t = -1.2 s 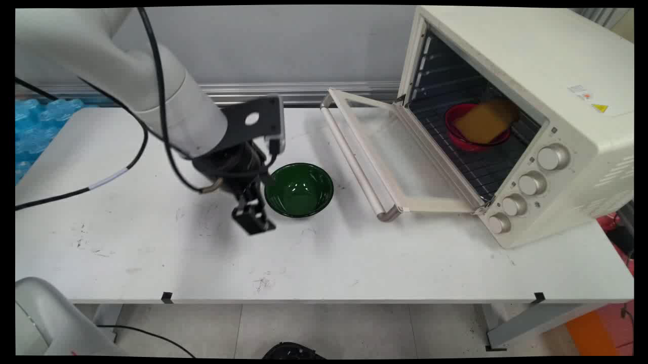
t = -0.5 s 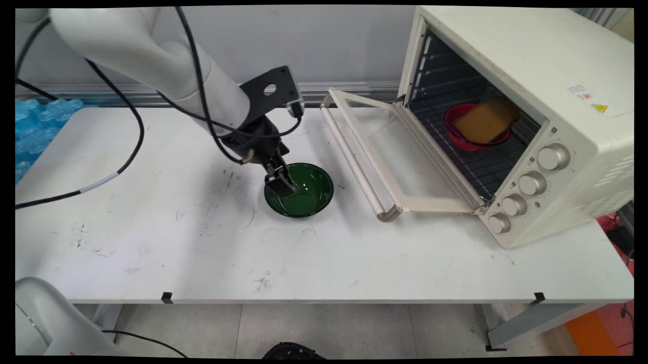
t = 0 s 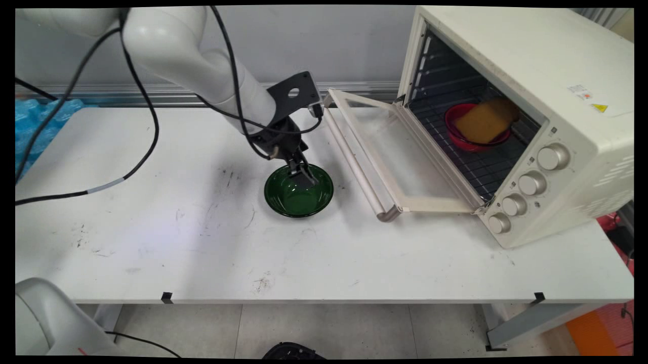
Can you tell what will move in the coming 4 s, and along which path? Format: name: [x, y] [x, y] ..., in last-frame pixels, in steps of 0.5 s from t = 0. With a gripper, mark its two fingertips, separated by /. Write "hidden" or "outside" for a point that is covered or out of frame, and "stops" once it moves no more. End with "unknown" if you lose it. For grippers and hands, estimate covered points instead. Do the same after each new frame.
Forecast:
white-framed glass oven door: [396, 156] [396, 156] [396, 156] [396, 156] [396, 156] [396, 156] [397, 156] [403, 150] [409, 145]
black robot gripper: [311, 186]/[316, 181] [319, 182]/[324, 177] [328, 178]/[333, 173] [335, 174]/[340, 169] [338, 169]/[343, 164] [340, 168]/[345, 163] [343, 166]/[348, 162] [351, 156]/[356, 152] [359, 146]/[364, 142]

